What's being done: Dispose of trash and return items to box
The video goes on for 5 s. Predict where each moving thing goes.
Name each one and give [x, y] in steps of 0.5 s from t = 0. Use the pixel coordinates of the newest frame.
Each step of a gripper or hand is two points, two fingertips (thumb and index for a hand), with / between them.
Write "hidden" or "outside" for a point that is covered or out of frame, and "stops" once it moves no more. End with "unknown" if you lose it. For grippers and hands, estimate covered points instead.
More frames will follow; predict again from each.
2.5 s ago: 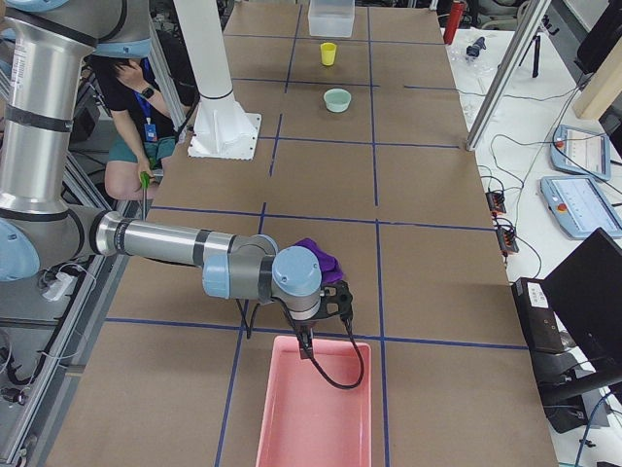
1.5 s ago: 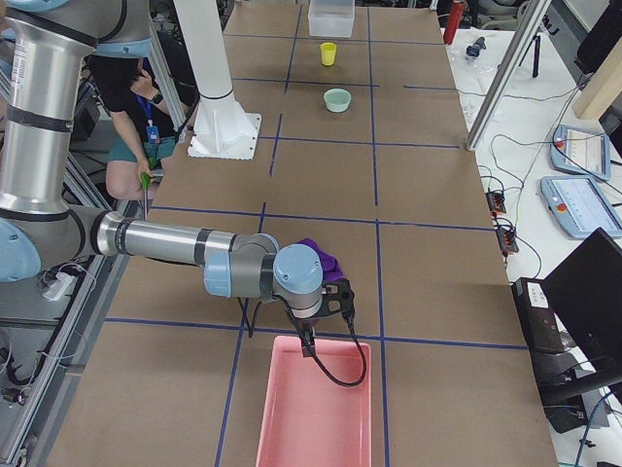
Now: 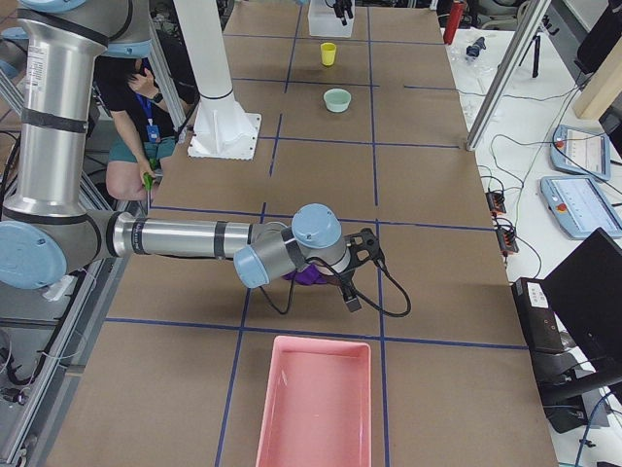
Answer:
yellow cup: [328, 54] [328, 54] [328, 54] [328, 54] [328, 40] [328, 27] [329, 14] [332, 4] [329, 5] [326, 7] [323, 11]
hand on the right: [146, 70]/[131, 75] [145, 71]/[131, 77] [145, 73]/[131, 78] [144, 74]/[130, 80] [135, 91]/[124, 99] [125, 107]/[118, 119] [119, 120]/[114, 133] [119, 120]/[115, 134] [121, 122]/[117, 135] [122, 131]/[121, 144] [125, 147]/[127, 159]
robot's left gripper: [351, 23]/[346, 29] [343, 42]/[341, 46] [337, 45]/[335, 50] [333, 46]/[330, 50] [331, 49]/[331, 49] [330, 33]/[330, 33] [334, 9]/[333, 9] outside [334, 0]/[334, 0] [329, 9]/[329, 9] [327, 15]/[325, 15]

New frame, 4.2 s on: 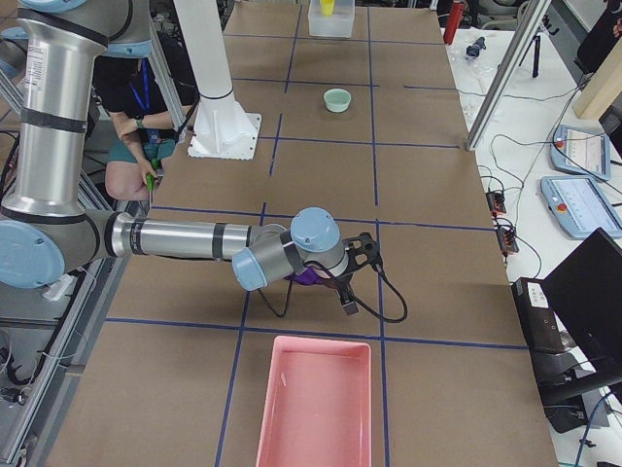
yellow cup: [328, 5] [324, 9] [323, 13] [324, 17] stops
purple cloth: [311, 264] [311, 264] [311, 264] [311, 264] [311, 264] [311, 264] [311, 264] [315, 262] [321, 259] [327, 257] [322, 311]
green-handled stick: [151, 199] [151, 199] [149, 198] [146, 197] [140, 197] [134, 198] [128, 198] [124, 197] [121, 195] stops
hand on the right: [122, 123]/[119, 136] [122, 139]/[123, 151] [131, 154]/[133, 167] [146, 167]/[148, 183] [147, 170]/[149, 184] stops
robot's left gripper: [332, 3]/[331, 3] [327, 13]/[327, 13] [329, 14]/[323, 16] [338, 7]/[328, 12] outside/[340, 5] outside/[342, 3] outside/[343, 2] stops
robot's right gripper: [341, 277]/[353, 308] [341, 277]/[353, 308] [341, 277]/[353, 308] [343, 267]/[355, 297] [338, 222]/[348, 249] [314, 235]/[323, 258] [321, 250]/[330, 271] [318, 261]/[324, 276] [318, 263]/[318, 264] [324, 245]/[324, 246] [331, 266]/[332, 267]

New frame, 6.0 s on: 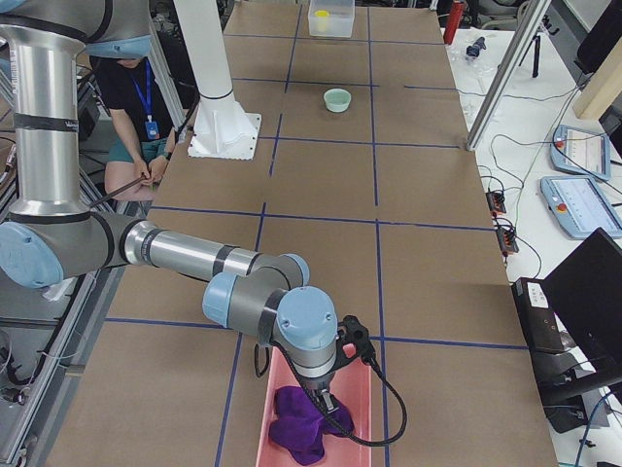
mint green bowl: [337, 100] [337, 100] [337, 100] [338, 100] [338, 101] [339, 101] [338, 101] [338, 93] [346, 53] [355, 13] [348, 0]
green-handled stick: [115, 193] [113, 192] [115, 193] [122, 195] [131, 195] [140, 196] [144, 196] [145, 196] [140, 196] stops
hand on the left: [150, 176]/[143, 182] [148, 175]/[141, 181] [148, 175]/[141, 181] [149, 174]/[142, 181] [148, 173]/[142, 180] [148, 172]/[143, 180] [149, 172]/[144, 180] [151, 171]/[146, 180] [151, 166]/[145, 176] [151, 160]/[144, 172] [150, 161]/[142, 171]
robot's left gripper: outside [359, 2]/[353, 9] [350, 35]/[349, 41] [341, 80]/[343, 83] [337, 92]/[339, 96] [335, 90]/[337, 93] [334, 95]/[336, 99] [334, 93]/[334, 93] [352, 50]/[352, 50] [362, 1]/[362, 2] outside
robot's right gripper: [315, 380]/[323, 398] [338, 334]/[351, 372] [337, 329]/[348, 367] [340, 325]/[348, 363] [340, 325]/[348, 363] [340, 325]/[348, 363] [339, 326]/[347, 364] [339, 326]/[347, 364] [337, 323]/[346, 361] [333, 323]/[341, 359] [326, 306]/[333, 342]

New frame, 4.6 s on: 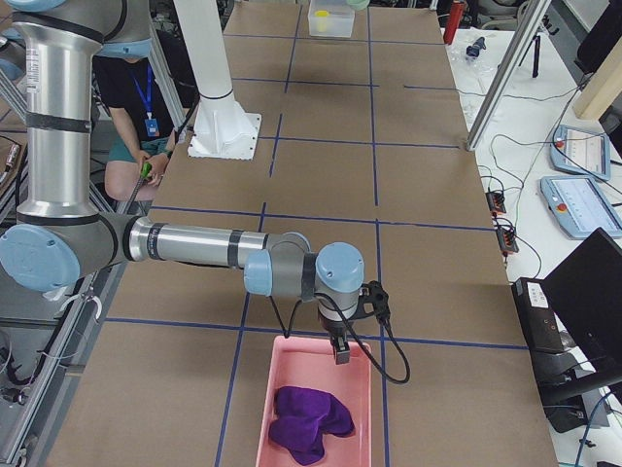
mint green bowl: [358, 1] [344, 0] [337, 3] [333, 7] [329, 11] stops
robot's right gripper: [331, 320]/[339, 355] [325, 305]/[332, 340] [324, 305]/[330, 340] stops

